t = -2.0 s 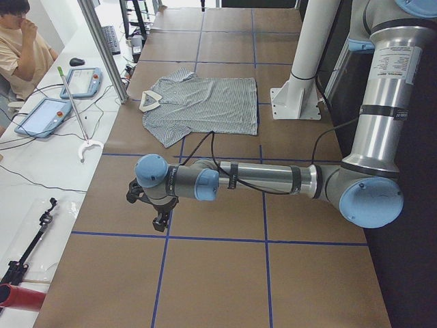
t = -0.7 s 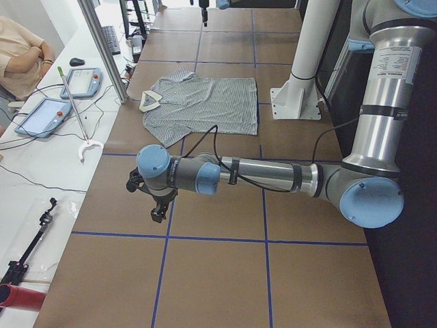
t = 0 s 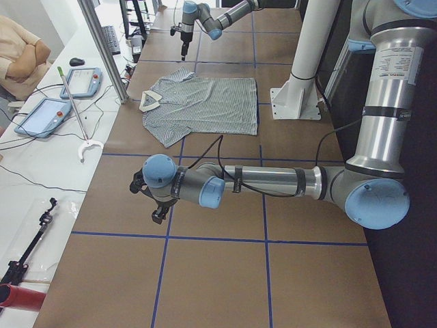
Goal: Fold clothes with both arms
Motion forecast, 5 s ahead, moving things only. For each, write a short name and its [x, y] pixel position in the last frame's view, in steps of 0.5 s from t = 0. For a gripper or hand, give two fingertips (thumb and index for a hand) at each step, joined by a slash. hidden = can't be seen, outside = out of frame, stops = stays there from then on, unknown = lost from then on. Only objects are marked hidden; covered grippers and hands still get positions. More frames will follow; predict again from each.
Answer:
hand on the left: outside outside [23, 75]/[17, 80] [21, 73]/[18, 78] [19, 69]/[20, 74] [18, 65]/[23, 69] [28, 54]/[34, 55] [38, 59]/[43, 60] [45, 62]/[50, 64] stops
robot's left gripper: [163, 217]/[176, 196] [163, 217]/[176, 196] [165, 218]/[178, 197] [166, 218]/[179, 197] [166, 219]/[180, 198] [166, 218]/[180, 197] [168, 216]/[181, 194] [167, 213]/[180, 192] [163, 193]/[175, 173] [161, 158]/[169, 140] [159, 147]/[163, 133]
robot's right gripper: [184, 63]/[187, 58] [180, 69]/[184, 64] [180, 71]/[184, 66] [181, 72]/[184, 68] [182, 70]/[182, 70] [178, 74]/[178, 74] [172, 84]/[172, 83] [171, 85]/[171, 85] [168, 84]/[173, 79] [176, 68]/[181, 64] [182, 55]/[187, 53]

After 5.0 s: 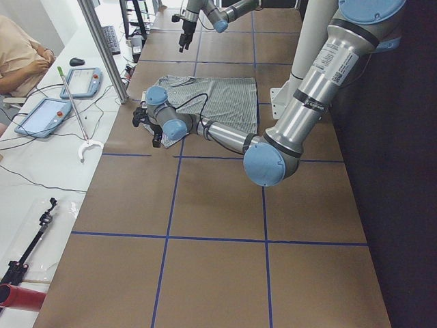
robot's left gripper: [159, 147]/[163, 133] [162, 147]/[165, 137] [166, 148]/[168, 141] [165, 149]/[167, 143] [163, 150]/[165, 145] [164, 146]/[164, 146] [164, 138]/[164, 138] [164, 144]/[165, 140] [165, 147]/[166, 142] stops

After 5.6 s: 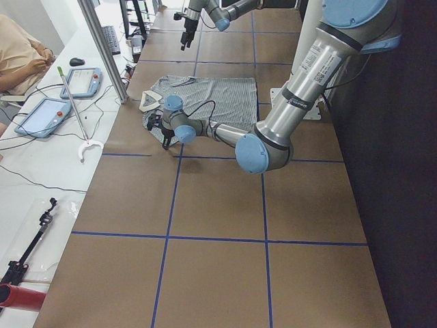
robot's left gripper: [167, 149]/[169, 144] [168, 146]/[169, 143] [167, 132]/[167, 131] [172, 114]/[172, 114] [169, 113]/[169, 113] [174, 113]/[175, 107] [187, 112]/[189, 102] [192, 115]/[195, 105] [193, 117]/[195, 106] [193, 120]/[195, 109] [193, 121]/[195, 110]
robot's right gripper: [183, 53]/[188, 51] [183, 53]/[189, 51] [184, 53]/[189, 51] [183, 53]/[188, 51] [183, 53]/[188, 51] [184, 54]/[189, 51] [203, 72]/[209, 69] [234, 82]/[240, 78] [247, 84]/[253, 80] [251, 82]/[257, 77] [252, 82]/[256, 78]

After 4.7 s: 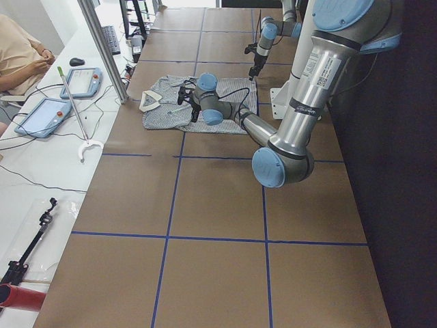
robot's left gripper: [193, 121]/[195, 110] [193, 121]/[195, 110] [192, 121]/[195, 110] [192, 121]/[195, 110] [196, 118]/[197, 107] [223, 123]/[222, 111] [250, 134]/[247, 123] [258, 136]/[255, 127] [258, 138]/[255, 130] [258, 137]/[256, 132] [257, 133]/[257, 133]

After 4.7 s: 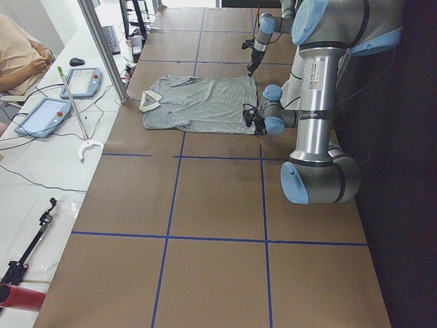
striped polo shirt: [201, 105] [205, 104] [208, 103] [210, 103] [200, 104] [192, 105] [188, 105] stops
robot's left gripper: [257, 134]/[256, 133] [257, 129]/[257, 129] [268, 117]/[268, 117] [269, 111]/[269, 111] [230, 110]/[230, 110] [194, 120]/[194, 120] [181, 125]/[181, 124] [175, 128]/[175, 128] [173, 127]/[173, 127] [171, 129]/[170, 129] [168, 130]/[168, 130]
robot's right gripper: [251, 78]/[251, 77] [251, 77]/[251, 77] [253, 70]/[254, 70] [253, 64]/[253, 64] [227, 69]/[227, 69] [194, 72]/[195, 72] [180, 76]/[180, 76] [175, 76]/[175, 76] stops

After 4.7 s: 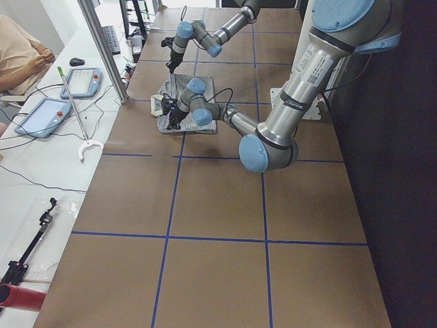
robot's left gripper: [169, 130]/[169, 130] [168, 130]/[168, 130] [168, 129]/[168, 129] [168, 131]/[167, 127] [169, 129]/[168, 115] [175, 122]/[173, 107] stops
robot's right gripper: [172, 75]/[173, 75] [172, 76]/[172, 76] [172, 76]/[172, 76] [170, 77]/[174, 74] [167, 76]/[176, 72] [187, 76]/[195, 72] [200, 79]/[208, 75] [205, 81]/[211, 77] [212, 81]/[214, 80] stops

